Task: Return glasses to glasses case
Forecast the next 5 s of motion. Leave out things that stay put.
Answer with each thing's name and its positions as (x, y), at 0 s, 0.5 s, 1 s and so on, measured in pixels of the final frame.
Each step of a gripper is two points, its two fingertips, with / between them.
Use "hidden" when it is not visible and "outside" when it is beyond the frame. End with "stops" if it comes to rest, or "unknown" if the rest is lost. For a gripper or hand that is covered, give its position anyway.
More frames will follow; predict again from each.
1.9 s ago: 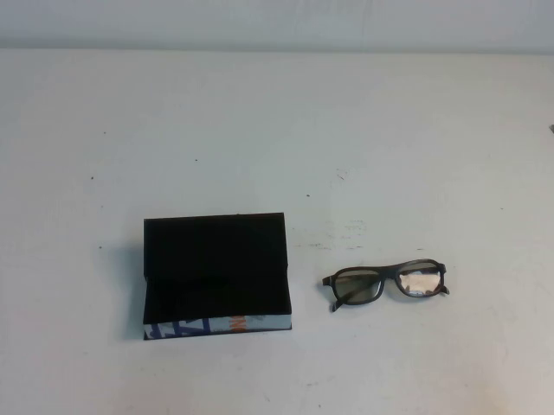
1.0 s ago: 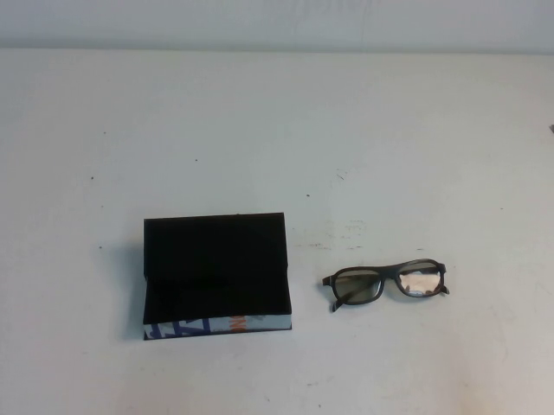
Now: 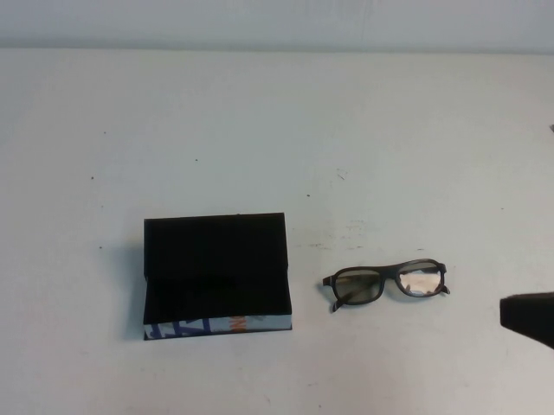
dark-framed glasses: (386, 283) (386, 283) (386, 283) (386, 283) (387, 285) (391, 292) (383, 293) (300, 296) (217, 298) (220, 299) (222, 298)
robot's right gripper: (513, 312)/(513, 312) (432, 318)/(433, 317) (410, 292)/(406, 262) (393, 292)/(387, 264) (388, 300)/(382, 272) (392, 301)/(388, 285) (397, 293)/(395, 288) (240, 267)/(239, 262) (216, 298)/(215, 294) (224, 301)/(223, 297) (224, 309)/(220, 287)

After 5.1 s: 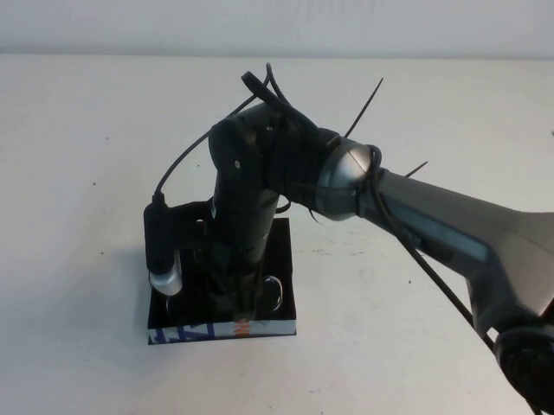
black glasses case: (220, 277) (220, 277) (220, 277) (220, 277) (220, 277) (220, 277) (220, 277) (220, 278) (220, 281) (219, 286) (214, 298)
robot's left gripper: outside outside outside outside (125, 362)/(125, 362) (178, 342)/(178, 342) (186, 351)/(186, 351) (190, 342)/(190, 342) stops
robot's right gripper: (223, 303)/(219, 279) (236, 212)/(237, 208) (243, 205)/(243, 205) (240, 206)/(240, 206) (247, 202)/(247, 202) (262, 179)/(262, 179) (228, 171)/(228, 171) (224, 190)/(224, 190) (237, 225)/(237, 225) (225, 223)/(225, 223) (203, 255)/(203, 255)

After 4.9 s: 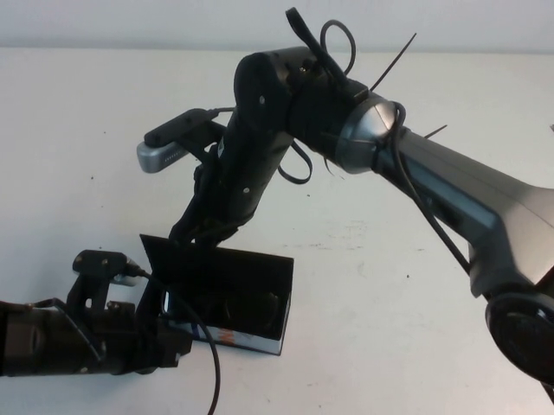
black glasses case: (215, 295) (211, 309) stops
robot's left gripper: (191, 342)/(191, 342) (190, 342)/(190, 342) (175, 338)/(175, 338) (160, 323)/(160, 323) (151, 302)/(151, 302) outside outside outside stops
robot's right gripper: (204, 246)/(204, 246) (214, 285)/(214, 285) (215, 288)/(215, 288) (201, 298)/(201, 298) (201, 310)/(201, 310) (228, 210)/(228, 210) (400, 315)/(400, 315) (468, 390)/(468, 390) (501, 365)/(501, 365) outside outside

